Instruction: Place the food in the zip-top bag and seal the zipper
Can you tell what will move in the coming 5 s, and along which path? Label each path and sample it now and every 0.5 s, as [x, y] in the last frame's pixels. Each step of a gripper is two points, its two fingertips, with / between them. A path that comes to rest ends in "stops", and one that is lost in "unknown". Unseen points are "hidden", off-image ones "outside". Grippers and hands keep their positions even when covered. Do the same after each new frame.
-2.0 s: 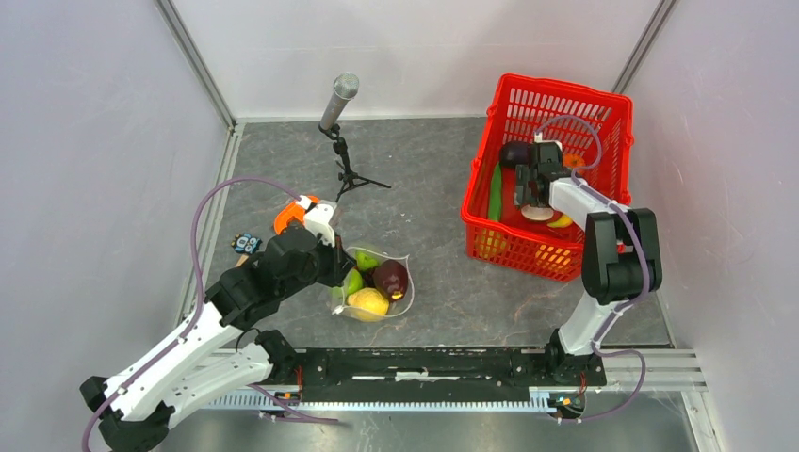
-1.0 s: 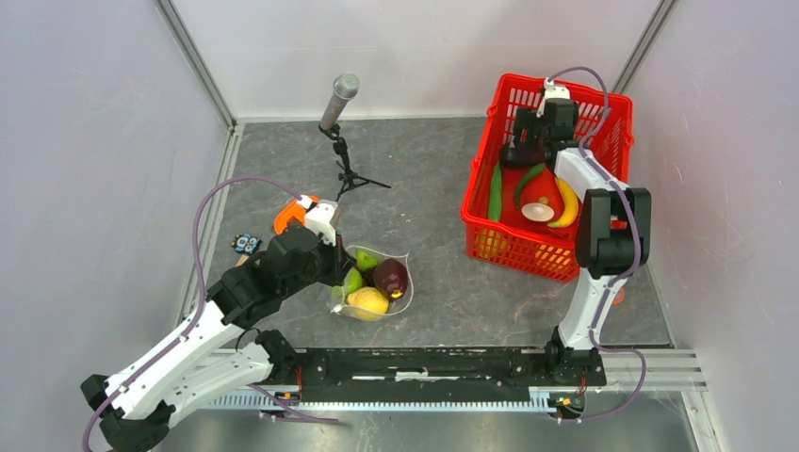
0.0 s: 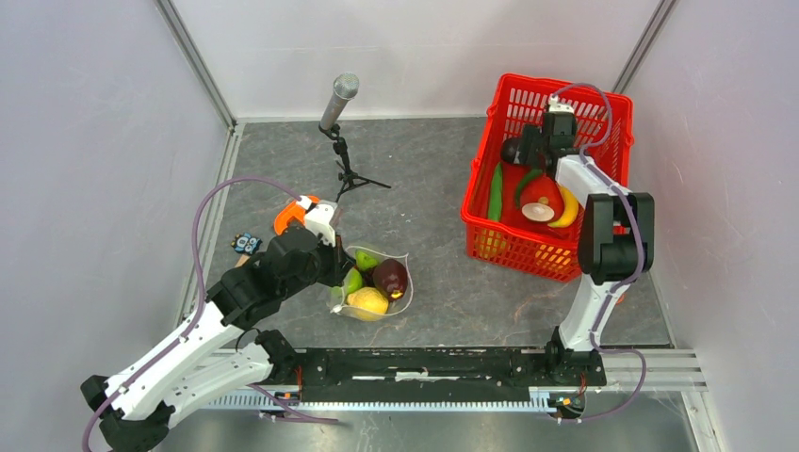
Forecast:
curved green cucumber: [526, 184] [526, 185] [534, 197] [529, 167] [512, 159] [451, 219] [377, 266] [366, 268] [362, 266] [356, 272] [355, 280]
pale round mushroom: [538, 212] [538, 212] [550, 205] [552, 206] [552, 205] hidden [553, 204] stops
robot's right gripper: [524, 157]/[552, 162] [523, 179]/[547, 184] [531, 182]/[536, 183] [524, 168]/[529, 168] [514, 155]/[519, 152] [446, 227]/[447, 220] [371, 277]/[371, 270] [366, 284]/[368, 278] [366, 276]/[369, 271] [360, 294]/[369, 274] [361, 288]/[368, 270]

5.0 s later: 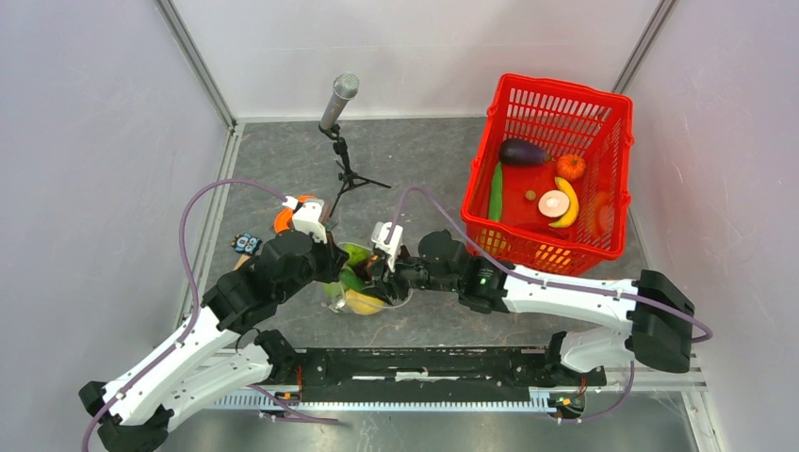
clear zip-top bag: [366, 278] [366, 279] [365, 277] [366, 275] [372, 275] [378, 273] [382, 264] [379, 262] [366, 273] [358, 274] [356, 275]
curved green cucumber: [355, 281] [354, 280] [358, 282] [365, 287] [374, 287] [381, 275] [384, 262] [380, 264] [375, 259] [368, 255] [365, 253]
yellow lemon: [363, 300] [361, 301] [361, 297] [361, 295] [373, 292] [390, 281] [399, 268] [395, 265] [386, 265] [379, 265] [378, 264]
dark red fruit: [383, 272] hidden hidden [382, 269] [385, 263] [379, 249] [372, 242] [369, 243] [360, 250] [353, 249] [351, 248]
green apple: [338, 285] [339, 284] [338, 285] [338, 286] [346, 290] [364, 295] [380, 292] [386, 291] [373, 299] [364, 299] [362, 298]
green pear: [356, 255] hidden hidden [352, 251] [352, 251] hidden hidden hidden [338, 293] [330, 290] [328, 290]
red peach: hidden hidden hidden hidden hidden hidden [360, 307] hidden [355, 312] [344, 312] [341, 312]
robot's left gripper: [347, 254]/[347, 254] [346, 254]/[346, 254] [346, 254]/[346, 254] [347, 254]/[347, 254] [353, 257]/[353, 257] [374, 272]/[374, 272] [359, 257]/[359, 257] [372, 262]/[372, 262] [366, 264]/[366, 264] [352, 256]/[352, 256] [353, 256]/[353, 256]
robot's right gripper: [360, 289]/[366, 271] [354, 289]/[355, 286] [348, 287]/[360, 266] [395, 278]/[415, 260] [407, 274]/[407, 274] [390, 238]/[390, 238] [385, 218]/[385, 218] [366, 207]/[366, 207] [350, 226]/[356, 217] [379, 220]/[403, 203] [389, 236]/[404, 231]

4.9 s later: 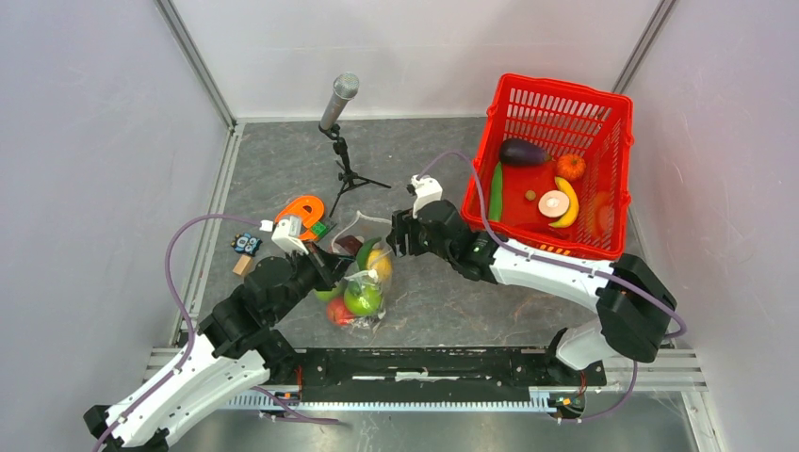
clear zip-top bag: [356, 275] [360, 268] [372, 251] [378, 258] [395, 275] [419, 275] [414, 269] [409, 263] [404, 258] stops
curved green cucumber: [366, 253] [362, 250] [354, 243] [363, 266] [387, 292] [432, 281] [423, 276] [414, 271] [407, 267] stops
yellow lemon: [378, 265] [377, 259] [377, 247] [380, 256] [396, 271] [424, 264] [416, 257] [407, 250] [399, 245] stops
dark red fruit: [351, 248] [352, 244] [354, 232] [364, 237] [389, 266] [423, 294] [412, 289] [402, 285] [393, 281] stops
green apple: [362, 298] [369, 290] [387, 270] [390, 281] [415, 283] [442, 266] [437, 265] [432, 264] stops
green pear: [328, 290] [328, 290] hidden hidden hidden [400, 307] [393, 301] [387, 295] [381, 290] stops
red peach: [341, 312] [341, 312] hidden hidden hidden hidden hidden hidden [416, 287] stops
robot's left gripper: [353, 256]/[353, 256] [353, 256]/[353, 256] [355, 250]/[366, 249] [329, 225]/[360, 233] [311, 208]/[347, 219] [358, 242]/[381, 266] [349, 232]/[378, 249] [353, 226]/[382, 251] [355, 220]/[377, 252] [355, 224]/[370, 257] [361, 226]/[373, 254]
robot's right gripper: [388, 237]/[411, 229] [380, 232]/[380, 232] [367, 231]/[367, 231] [376, 236]/[376, 236] [391, 232]/[391, 232] [398, 224]/[398, 224] [379, 213]/[379, 213] stops

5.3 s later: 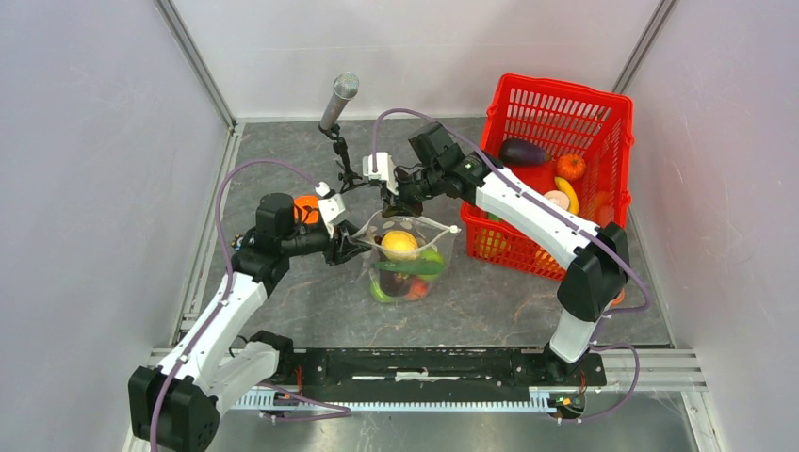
red plastic basket: [548, 175] [548, 175] [548, 175] [548, 174] [551, 166] [555, 159] stops
purple eggplant: [523, 152] [523, 152] [523, 152] [524, 152] [530, 148] [537, 140] [543, 134] stops
small orange pumpkin: [571, 166] [571, 166] [571, 166] [571, 166] [577, 162] [582, 157] stops
yellow banana: [567, 204] [567, 204] [567, 204] [567, 204] [570, 198] [574, 191] stops
pale round mushroom: [553, 204] [553, 204] [553, 204] [553, 204] [555, 198] [560, 191] [563, 185] stops
straight green pod vegetable: [496, 194] [496, 194] [496, 194] [496, 193] [499, 182] [505, 173] [509, 165] stops
small olive-brown ball: hidden hidden hidden [531, 195] [535, 187] [542, 170] [547, 156] stops
yellow lemon: [399, 245] [399, 243] [394, 241] [388, 239] [385, 238] [387, 240] stops
dark red fruit: [393, 281] [394, 278] [391, 276] [385, 274] stops
green apple: [428, 263] [427, 262] [424, 260] stops
robot's left gripper: [366, 235]/[371, 246] [367, 244]/[367, 244] [361, 243]/[361, 243] [355, 238]/[355, 238] [352, 234]/[352, 234] [357, 239]/[357, 239] [359, 242]/[359, 242] [355, 239]/[355, 239] [354, 237]/[354, 237] [353, 235]/[354, 237] [354, 192]/[373, 231]
robot's right gripper: [383, 214]/[383, 213] [386, 224]/[388, 197] [423, 226]/[432, 193] [433, 275]/[440, 249] [461, 245]/[481, 226] [437, 245]/[450, 220] [432, 239]/[434, 232] stops

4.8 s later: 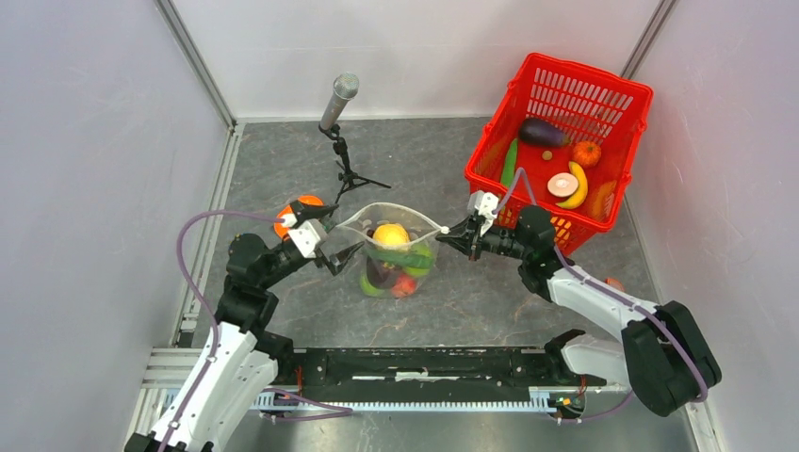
clear zip-top bag: [396, 252] [398, 253] [399, 258] [399, 258] [399, 258] [399, 258] [399, 259] [399, 262] [398, 265] stops
yellow lemon: [391, 237] [396, 238] [392, 238] [391, 238] [391, 238] [392, 239] [392, 241] [393, 244] [394, 248] [397, 251] [403, 249]
robot's left gripper: [340, 207]/[363, 240] [427, 211]/[428, 255] [443, 223]/[440, 254] [449, 234]/[448, 243] [448, 238]/[448, 244] [450, 236]/[449, 245] [448, 242]/[448, 242] [430, 239]/[430, 239] [410, 238]/[410, 238] [414, 243]/[414, 243] [404, 245]/[404, 245]
robot's right gripper: [436, 236]/[436, 236] [437, 240]/[437, 240] [437, 243]/[437, 243] [436, 245]/[436, 245] [438, 247]/[438, 247] [439, 247]/[439, 247] [439, 246]/[439, 246] [440, 245]/[440, 245] [436, 254]/[442, 234] [419, 249]/[421, 238] [427, 247]/[427, 247]

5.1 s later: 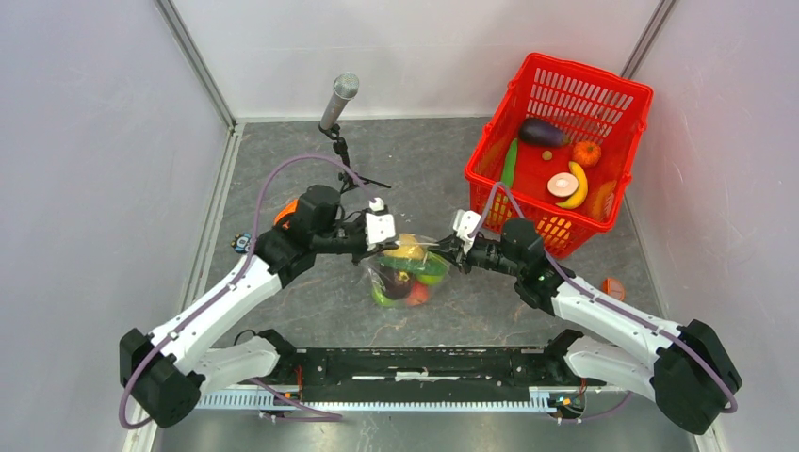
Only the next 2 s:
clear zip-top bag: [404, 268] [408, 262] [405, 260] [393, 265] [381, 270]
curved green cucumber: [412, 265] [423, 255] [422, 254] [405, 266] [388, 278]
yellow lemon: [404, 248] [411, 241] [410, 241] [399, 249] [387, 257]
robot's left gripper: [396, 243]/[396, 243] [369, 232]/[369, 232] [350, 221]/[353, 224] [304, 196]/[340, 209] [268, 202]/[306, 198]
robot's right gripper: [429, 246]/[429, 246] [438, 234]/[438, 234] [442, 230]/[442, 230] [428, 222]/[428, 222] [396, 233]/[396, 232]

